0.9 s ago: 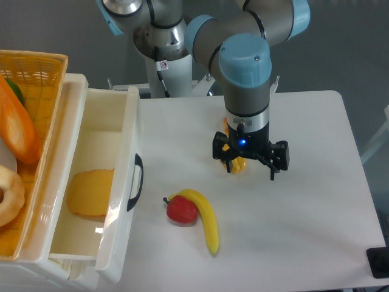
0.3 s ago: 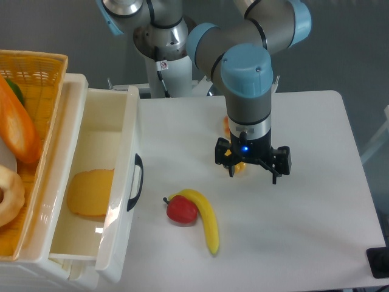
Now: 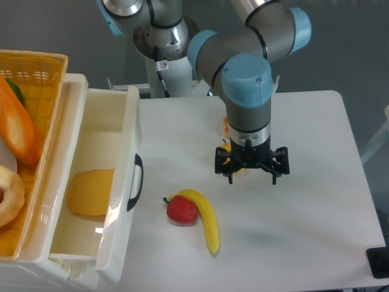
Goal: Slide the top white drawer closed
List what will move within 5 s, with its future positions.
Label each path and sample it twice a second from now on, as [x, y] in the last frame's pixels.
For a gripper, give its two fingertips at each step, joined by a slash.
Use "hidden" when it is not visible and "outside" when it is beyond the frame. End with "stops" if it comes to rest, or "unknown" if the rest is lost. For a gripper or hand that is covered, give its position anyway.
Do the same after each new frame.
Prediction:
white drawer with black handle: [97, 181] [97, 181] [97, 181] [97, 181] [97, 181] [97, 181] [97, 181] [96, 181] [90, 181] [84, 180] [77, 179]
gripper: [272, 180]/[233, 179] [256, 190]/[218, 190] [228, 196]/[193, 193] [208, 196]/[173, 192] [197, 194]/[162, 190] [193, 194]/[159, 189] [191, 193]/[156, 189] [188, 193]/[153, 189] [184, 192]/[149, 187] [177, 193]/[142, 187] [169, 195]/[134, 188]

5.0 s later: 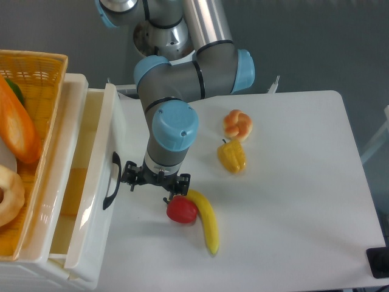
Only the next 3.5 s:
white drawer with black handle: [77, 179] [71, 179] [67, 178] stops
gripper: [169, 195]/[134, 188] [162, 196]/[127, 188] [157, 197]/[122, 188] [157, 196]/[122, 187] [156, 196]/[121, 187] [156, 195]/[121, 186] [161, 196]/[126, 187] [209, 195]/[174, 184]

